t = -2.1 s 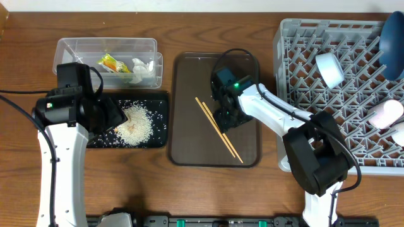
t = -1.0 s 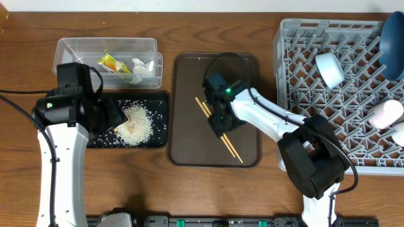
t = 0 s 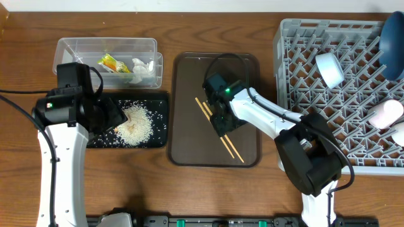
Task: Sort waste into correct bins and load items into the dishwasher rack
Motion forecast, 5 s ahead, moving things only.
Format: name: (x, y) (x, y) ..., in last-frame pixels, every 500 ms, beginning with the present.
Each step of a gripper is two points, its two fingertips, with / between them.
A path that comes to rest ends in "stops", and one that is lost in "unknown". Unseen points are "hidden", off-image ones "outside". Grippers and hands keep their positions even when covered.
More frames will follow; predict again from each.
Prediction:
wooden chopstick: (223, 132) (232, 127) (239, 115) (280, 94) (295, 96) (293, 105) (293, 110) stops
robot's right gripper: (221, 131)/(235, 123) (230, 126)/(230, 126) (240, 114)/(240, 114) (287, 90)/(287, 90) (295, 91)/(295, 91) (291, 98)/(294, 98) (288, 94)/(299, 94) (252, 81)/(266, 78) (212, 124)/(224, 116) (213, 131)/(220, 127) (219, 128)/(219, 128)

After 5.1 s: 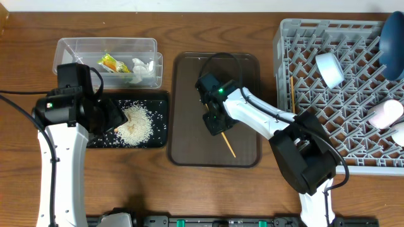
wooden chopstick: (218, 126) (234, 102) (292, 82) (295, 91) (289, 103) (292, 110) stops
robot's left gripper: (99, 131)/(120, 119) (99, 131)/(120, 119) (99, 131)/(120, 119) (99, 131)/(120, 119) (99, 131)/(120, 119) (99, 131)/(120, 119) (102, 127)/(123, 115) (135, 123)/(157, 120) (130, 132)/(153, 129) (112, 137)/(145, 134) (111, 137)/(144, 134)
robot's right gripper: (219, 128)/(219, 128) (235, 105)/(235, 105) (292, 86)/(292, 86) (296, 94)/(296, 94) (290, 101)/(294, 101) (288, 99)/(297, 99) (284, 74)/(307, 73) (275, 82)/(305, 81) (281, 97)/(313, 95) (290, 120)/(324, 116) (289, 131)/(324, 127)

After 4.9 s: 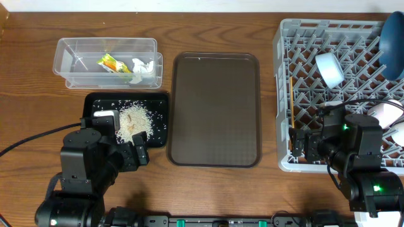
robot's left gripper: (111, 137)/(144, 134) (110, 137)/(144, 134) (110, 137)/(144, 134) (110, 137)/(144, 134) (110, 137)/(144, 134) (110, 137)/(144, 134) (110, 137)/(144, 134) (109, 137)/(144, 134) (112, 138)/(145, 135) (108, 132)/(139, 128) (111, 131)/(142, 127)
robot's right gripper: (289, 131)/(324, 127) (291, 133)/(325, 129) (297, 129)/(335, 125) (296, 128)/(333, 123) (291, 130)/(326, 126) stops

